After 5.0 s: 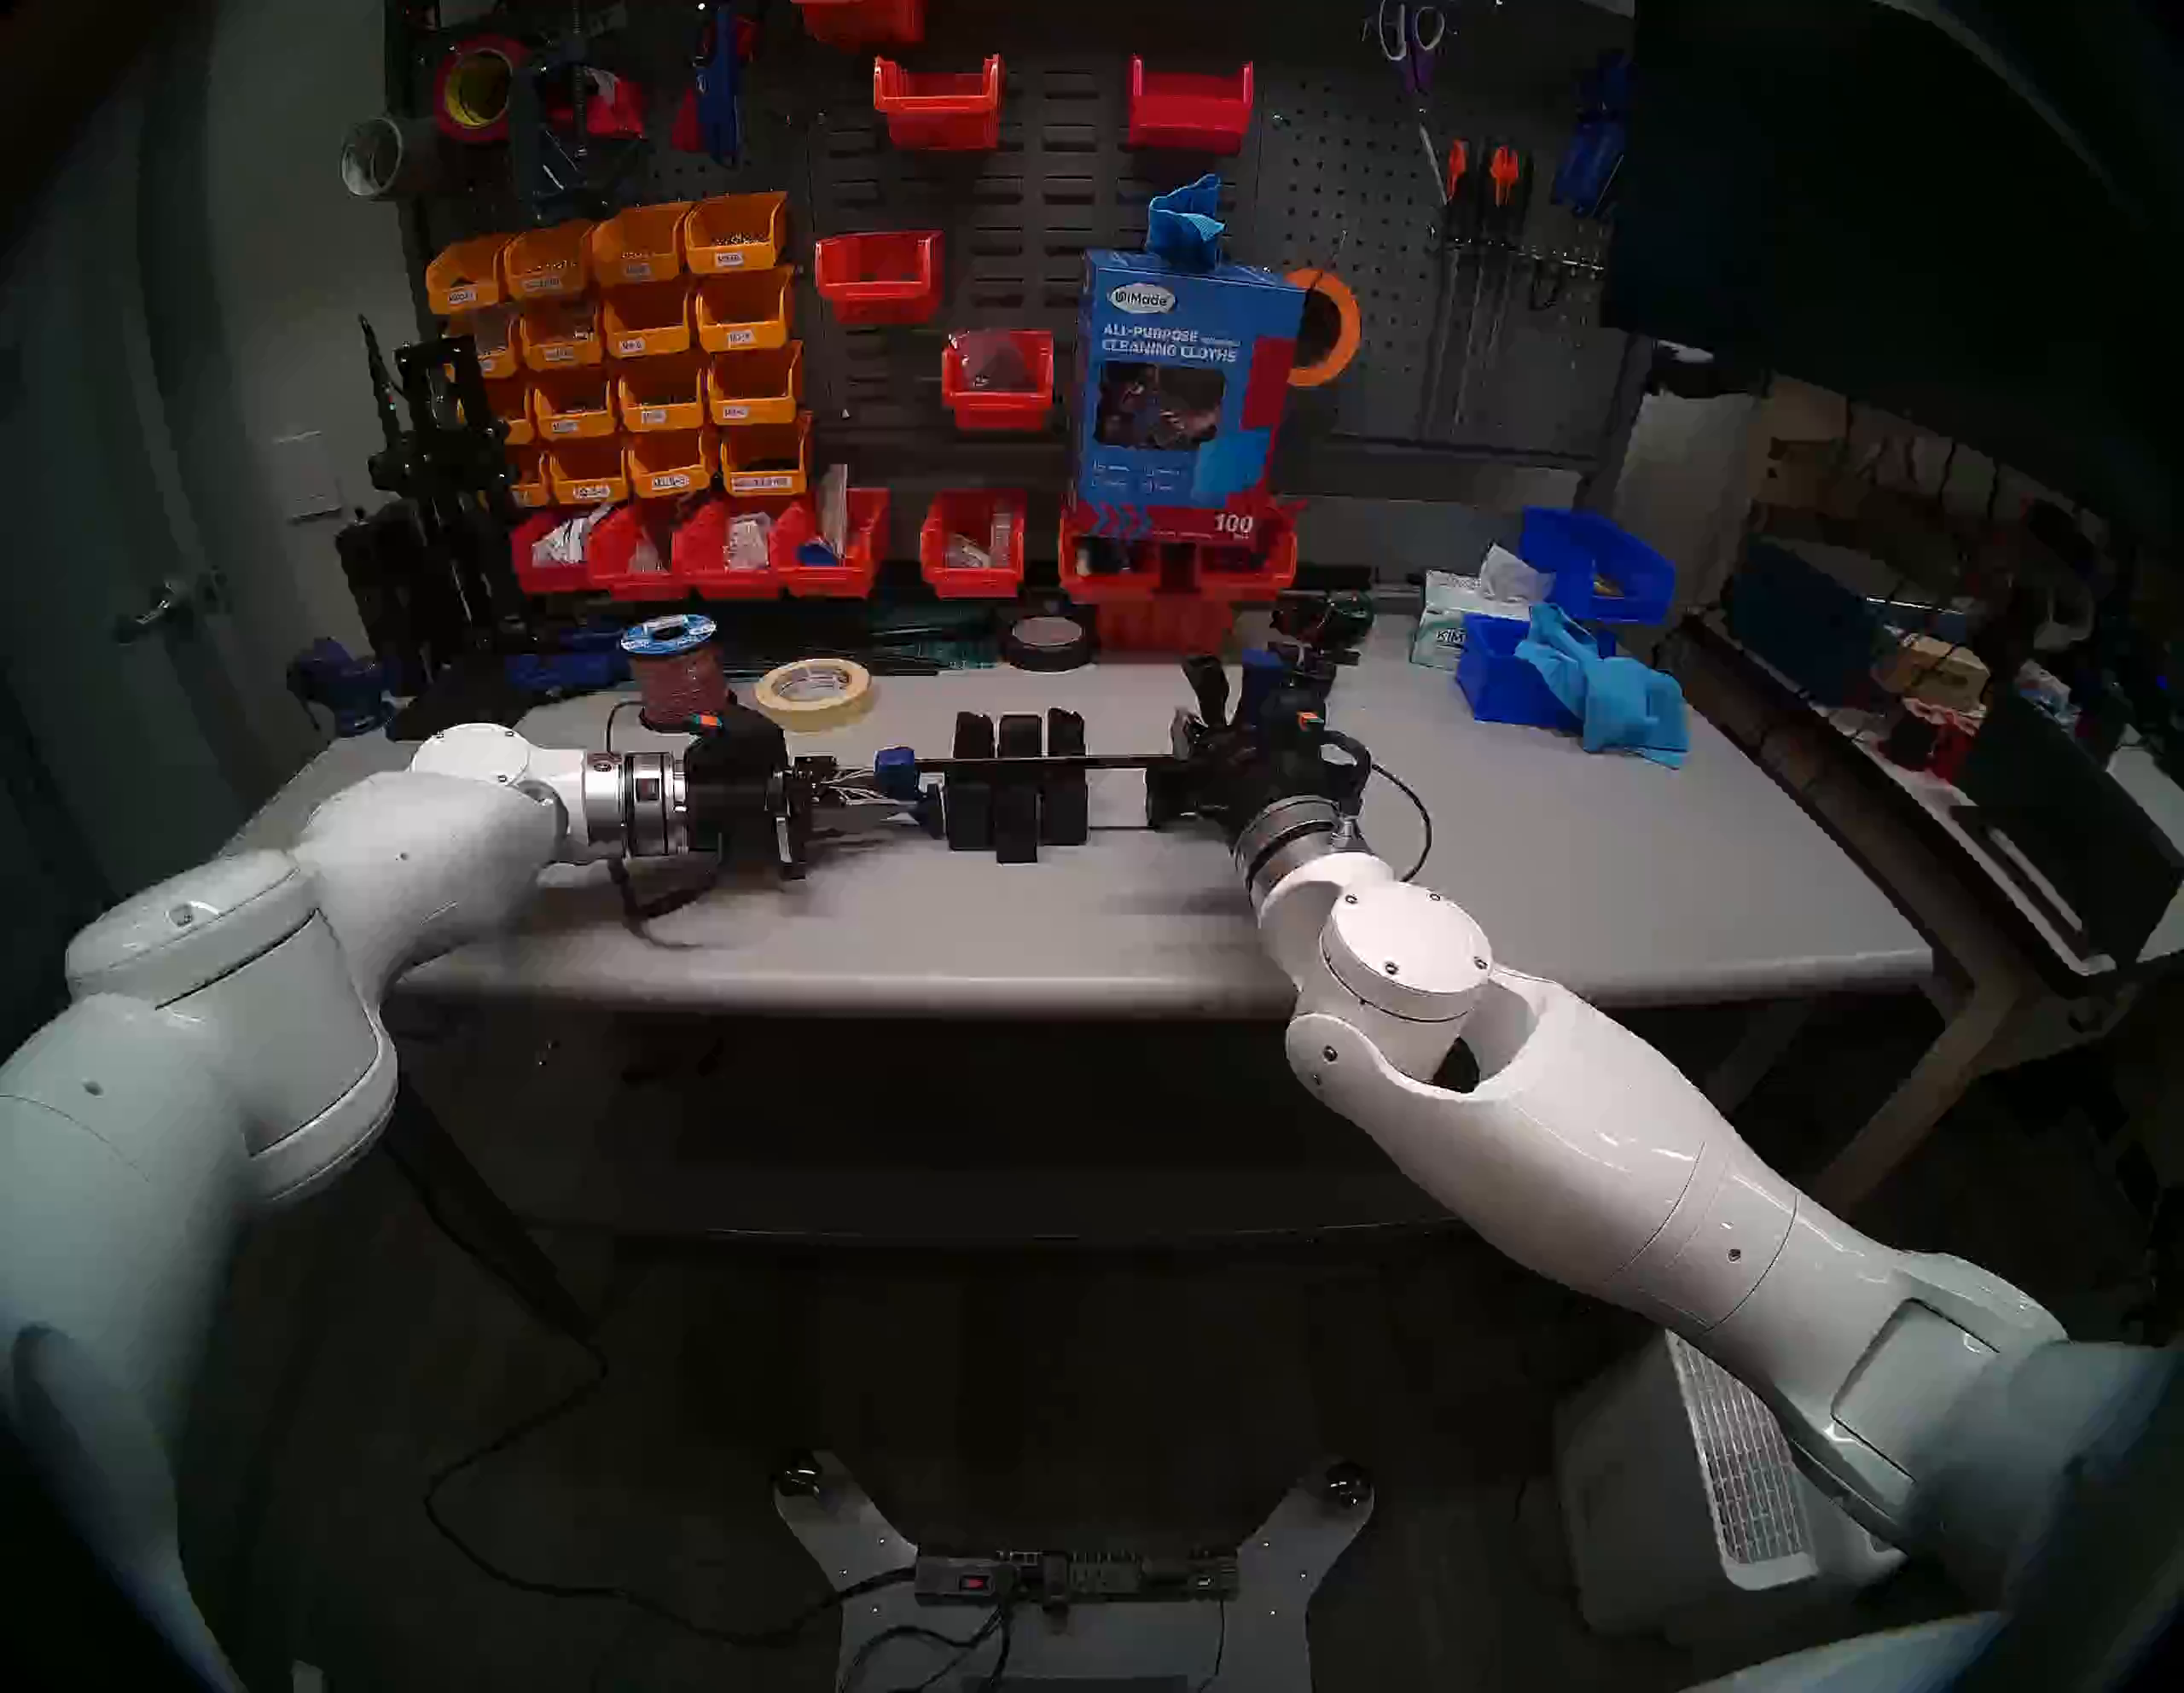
robot's right gripper: [1251, 734]/[1206, 733] [1251, 734]/[1205, 733] [1248, 735]/[1203, 733] [1246, 735]/[1201, 733] [1245, 735]/[1199, 733] [1242, 734]/[1196, 731] [1232, 731]/[1188, 729] [1217, 733]/[1191, 731] [1216, 738]/[1191, 736] [1250, 753]/[1159, 744] [1256, 748]/[1159, 736]

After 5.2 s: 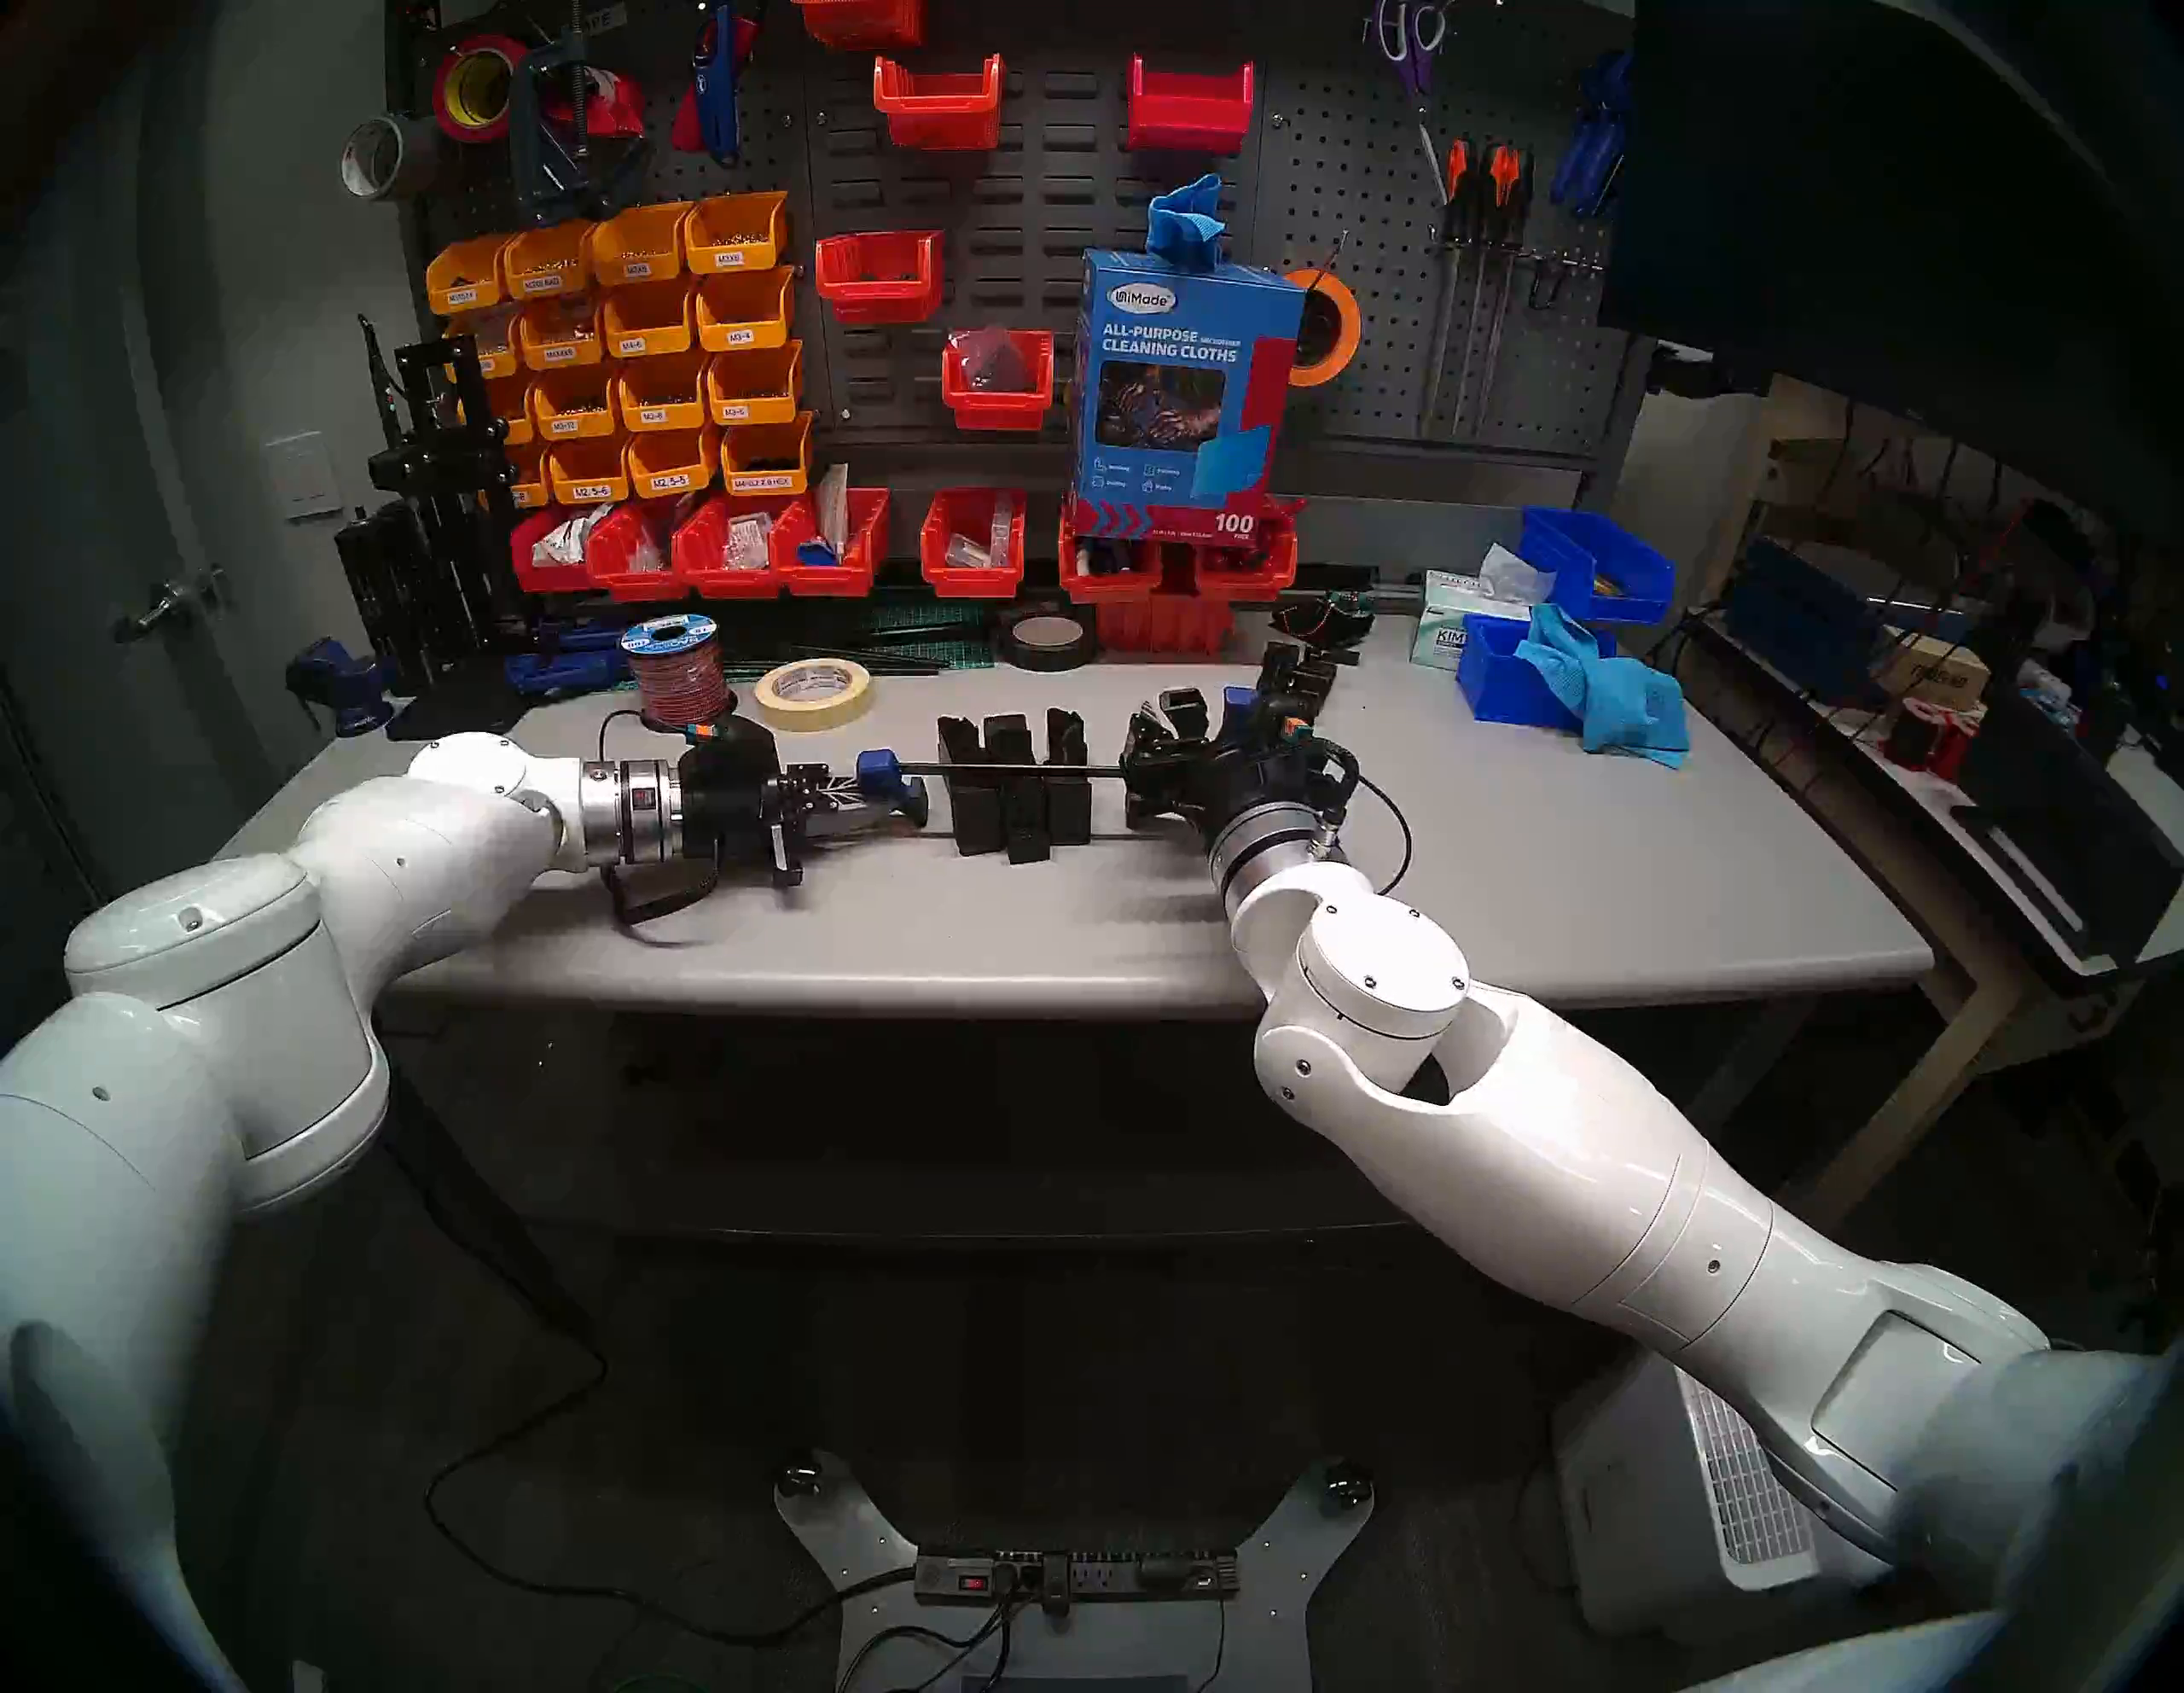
robot's right gripper: [1258, 739]/[1160, 726] [1251, 745]/[1152, 733] [1254, 756]/[1153, 745] [1259, 778]/[1159, 767] [1242, 777]/[1180, 771] [1245, 768]/[1185, 762] [1245, 755]/[1187, 749] [1245, 748]/[1189, 740] [1246, 743]/[1191, 733] stops

